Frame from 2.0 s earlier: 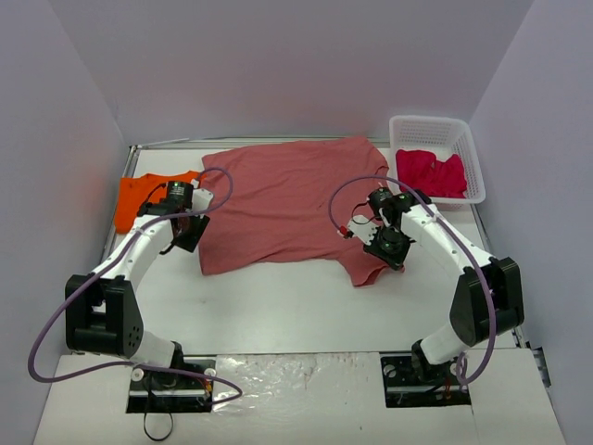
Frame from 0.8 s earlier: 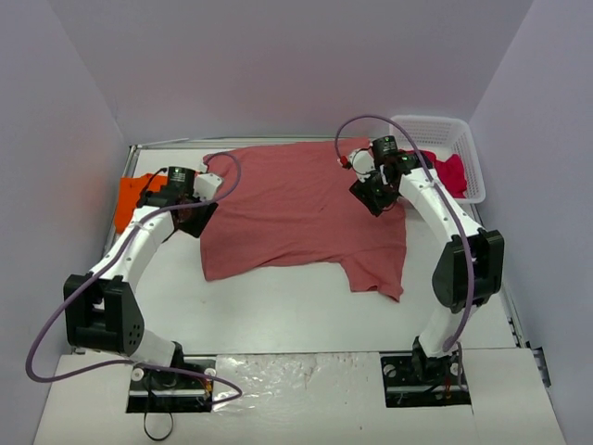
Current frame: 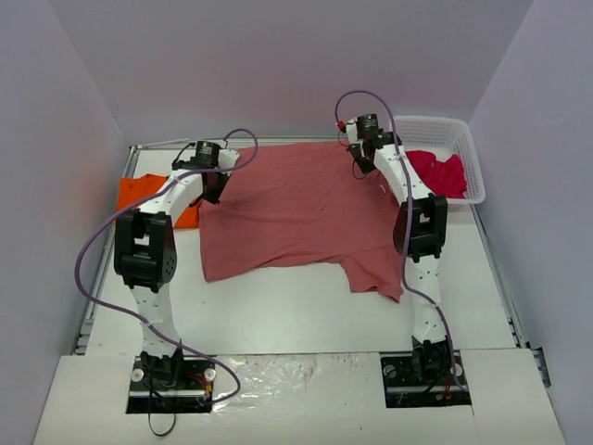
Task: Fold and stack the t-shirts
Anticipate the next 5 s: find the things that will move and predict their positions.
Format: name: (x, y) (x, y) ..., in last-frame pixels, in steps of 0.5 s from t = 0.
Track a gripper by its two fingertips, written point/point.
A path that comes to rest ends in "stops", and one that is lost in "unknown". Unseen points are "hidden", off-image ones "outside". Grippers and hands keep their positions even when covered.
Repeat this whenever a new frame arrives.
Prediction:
salmon pink t-shirt: (301, 210) (301, 210) (300, 214) (301, 227) (302, 241) (302, 249) stops
robot's left gripper: (211, 200)/(214, 201) (223, 205)/(225, 205) (218, 218)/(220, 219) (212, 245)/(214, 246) (206, 248)/(209, 251) (204, 195)/(211, 198) (202, 217)/(208, 221) (205, 219)/(211, 222) stops
robot's right gripper: (367, 170)/(367, 170) (371, 180)/(371, 180) (372, 193)/(372, 193) (378, 219)/(378, 219) (382, 229)/(382, 229) (369, 171)/(374, 169) (366, 186)/(376, 181) (368, 185)/(380, 180) (369, 184)/(369, 184) (372, 193)/(372, 193) (365, 200)/(365, 200)

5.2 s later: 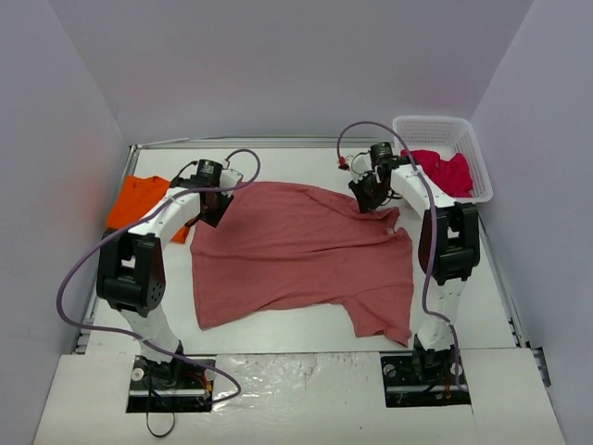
robot's right gripper: (361, 213)/(361, 213) (365, 227)/(365, 227) (352, 258)/(356, 250) (356, 241)/(360, 234) (363, 221)/(366, 217) (369, 223)/(373, 219) (371, 223)/(373, 221) (374, 224)/(374, 224) (375, 200)/(375, 200) (372, 166)/(372, 166) (376, 156)/(376, 156)

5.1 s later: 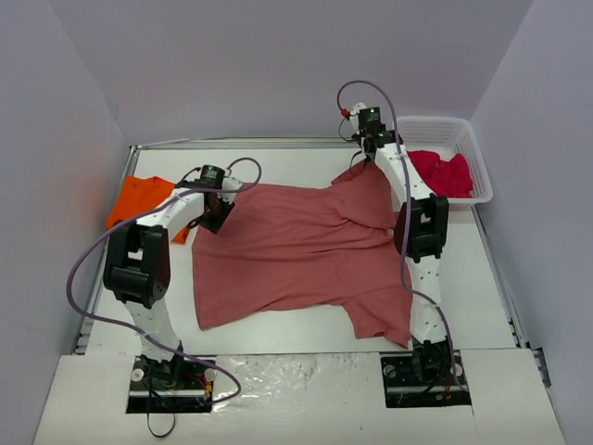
salmon pink t-shirt: (303, 248) (303, 248) (303, 248) (303, 248) (303, 248) (303, 248) (303, 247) (302, 241) stops
robot's left gripper: (207, 229)/(213, 232) (207, 229)/(212, 232) (206, 227)/(212, 230) (217, 196)/(217, 196) (221, 206)/(221, 206) (221, 210)/(221, 210) (220, 209)/(220, 209) (220, 193)/(220, 193) (219, 188)/(219, 188) (219, 174)/(219, 174) (216, 187)/(216, 187)
robot's right gripper: (379, 150)/(379, 150) (378, 162)/(391, 154) (383, 164)/(383, 164) (374, 173)/(374, 173) (369, 176)/(369, 176) (365, 186)/(365, 186) (362, 186)/(362, 186) (361, 171)/(361, 171) (361, 163)/(361, 163) (353, 146)/(353, 146) (363, 158)/(363, 158)

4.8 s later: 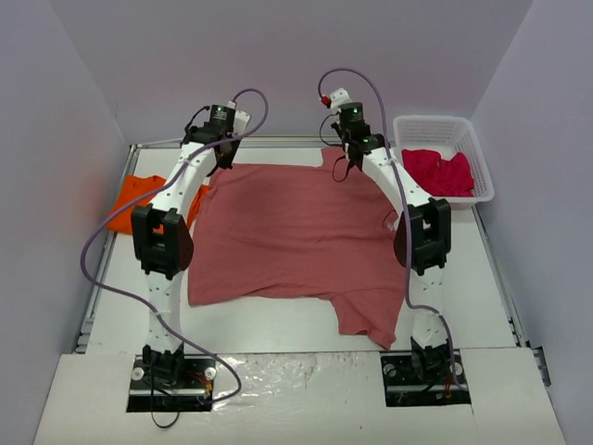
salmon pink t-shirt: (302, 236) (302, 236) (302, 236) (303, 232) (305, 224) (307, 218) stops
robot's left gripper: (219, 166)/(219, 166) (215, 218)/(215, 218) (217, 219)/(217, 219) (218, 219)/(218, 219) (224, 207)/(224, 207) (225, 202)/(225, 202) (222, 172)/(229, 176) (202, 191)/(211, 196) (194, 261)/(201, 269) (194, 286)/(200, 297) (199, 278)/(204, 289)
robot's right gripper: (358, 136)/(358, 136) (367, 188)/(367, 188) (376, 203)/(376, 203) (377, 196)/(377, 196) (380, 184)/(380, 184) (379, 178)/(379, 178) (371, 173)/(375, 171) (376, 169)/(388, 163) (385, 230)/(398, 222) (385, 233)/(399, 224) (383, 236)/(397, 227)

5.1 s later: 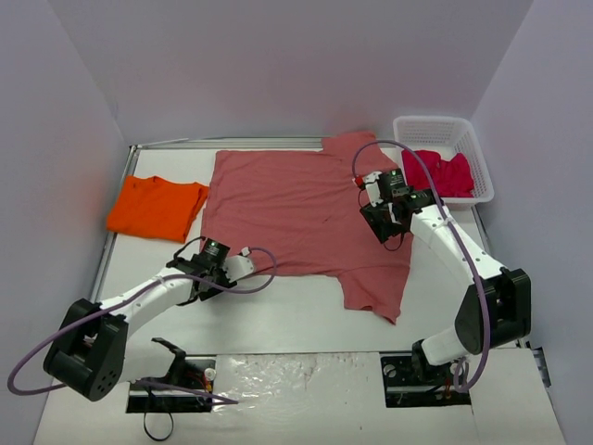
robot's left gripper: (200, 278)/(205, 289) (202, 277)/(205, 281) (204, 280)/(204, 280) (201, 273)/(201, 273) (198, 274)/(198, 274) (197, 274)/(197, 274) (197, 274)/(197, 274) (197, 274)/(197, 274) (197, 273)/(197, 273) (196, 270)/(196, 270) (194, 265)/(194, 265)
robot's right gripper: (383, 236)/(397, 228) (383, 237)/(396, 228) (378, 248)/(392, 236) (376, 289)/(384, 271) (384, 312)/(387, 301) (374, 320)/(376, 307) (374, 323)/(376, 310) (374, 321)/(375, 311) (374, 315)/(374, 315) (368, 310)/(368, 310) (388, 301)/(388, 301)

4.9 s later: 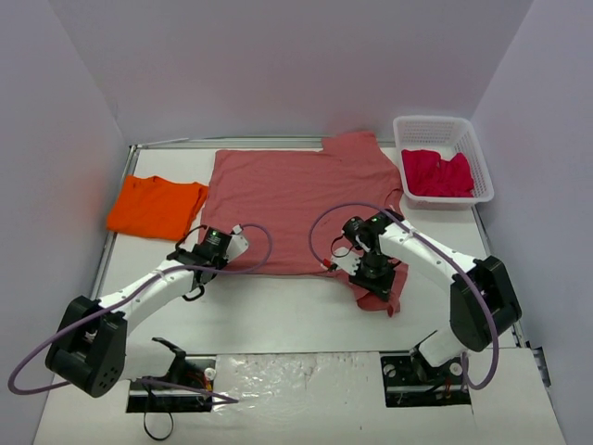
salmon pink t-shirt: (308, 217) (308, 213) (308, 209) (308, 207) (307, 203) (306, 202) stops
robot's left gripper: (194, 267)/(194, 267) (194, 262)/(194, 262) (195, 254)/(195, 254) (194, 253)/(194, 253) (191, 238)/(191, 238) (197, 237)/(197, 237) (199, 234)/(199, 234) (188, 220)/(202, 232) (177, 208)/(194, 219) stops
robot's right gripper: (384, 302)/(384, 302) (394, 288)/(394, 288) (392, 257)/(392, 257) (385, 239)/(385, 239) (380, 223)/(380, 223) (377, 214)/(377, 214) (373, 208)/(373, 208) (372, 207)/(372, 207) (369, 202)/(369, 202) (362, 202)/(368, 193) (362, 187)/(365, 184)

